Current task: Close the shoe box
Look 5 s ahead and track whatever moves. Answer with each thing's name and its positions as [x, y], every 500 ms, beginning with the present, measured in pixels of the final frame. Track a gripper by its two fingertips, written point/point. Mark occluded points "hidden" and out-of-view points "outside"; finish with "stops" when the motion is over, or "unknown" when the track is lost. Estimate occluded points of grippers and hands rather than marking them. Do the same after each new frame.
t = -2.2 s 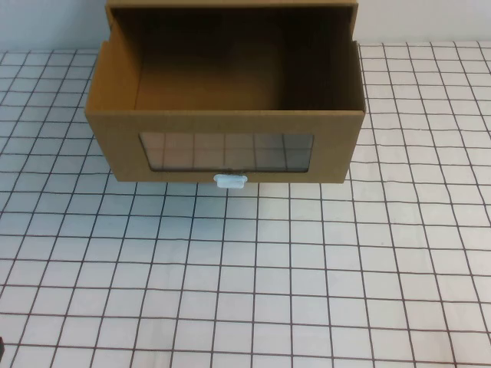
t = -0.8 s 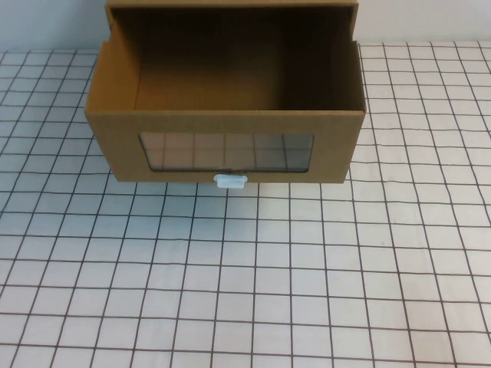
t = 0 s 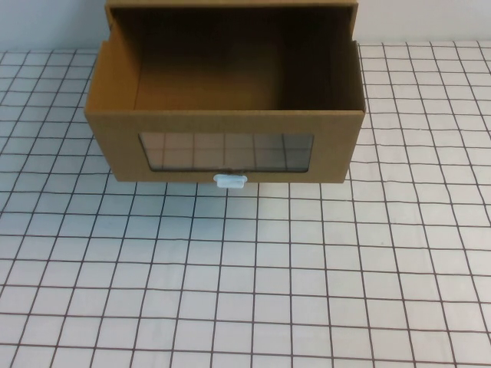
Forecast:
brown cardboard shoe box drawer: [227, 101] [227, 101] [227, 101] [227, 101] [227, 101] [227, 101] [227, 101] [227, 102] [228, 103] [230, 101] [233, 87]
right gripper: outside outside outside outside outside [404, 191]/[409, 177] [334, 254]/[346, 246] [272, 298]/[288, 296] [237, 264]/[252, 271] [208, 227]/[223, 240] [207, 176]/[218, 189]

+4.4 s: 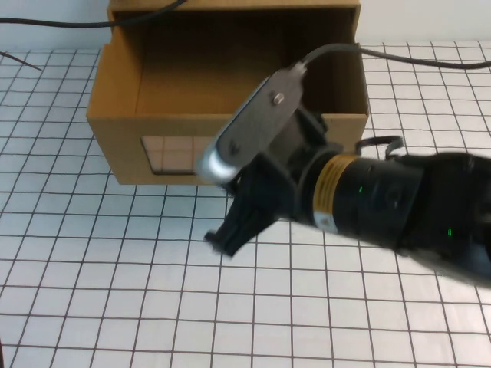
brown cardboard shoe box drawer: [229, 104] [233, 90] [236, 76] [238, 65] [238, 59] [237, 55] [235, 52] stops
left gripper: outside outside outside outside outside outside outside [4, 177]/[16, 184] [6, 219]/[19, 226] [8, 262]/[20, 269] [5, 292]/[15, 298]
right gripper: [209, 237]/[224, 251] [207, 186]/[219, 199] [205, 135]/[214, 148] [206, 100]/[212, 113] [206, 85]/[212, 99] outside outside outside outside outside outside

